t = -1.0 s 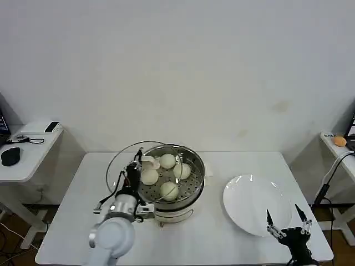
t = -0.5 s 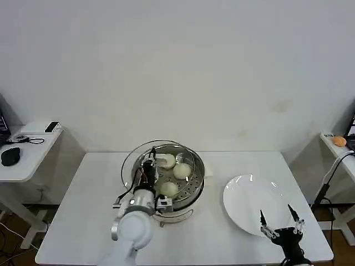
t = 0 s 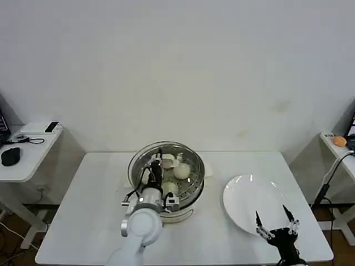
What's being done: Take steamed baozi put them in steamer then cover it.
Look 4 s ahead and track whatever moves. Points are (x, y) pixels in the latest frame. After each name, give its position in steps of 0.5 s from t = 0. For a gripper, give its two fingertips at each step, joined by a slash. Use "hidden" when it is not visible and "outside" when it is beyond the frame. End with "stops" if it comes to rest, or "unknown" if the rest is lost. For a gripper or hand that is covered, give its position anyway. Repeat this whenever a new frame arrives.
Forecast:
robot's left gripper: (164, 152)/(164, 152) (168, 155)/(168, 155) (169, 155)/(169, 155) (169, 149)/(171, 163) (167, 151)/(170, 166) (149, 156)/(158, 170) (93, 170)/(118, 176) (85, 200)/(109, 200) (87, 217)/(111, 217)
robot's right gripper: (258, 208)/(281, 203) (256, 209)/(278, 204) (255, 209)/(277, 204) (253, 210)/(275, 205) (252, 211)/(274, 205) (251, 212)/(273, 207) (246, 215)/(267, 211) (239, 225)/(259, 219) (237, 231)/(257, 225)

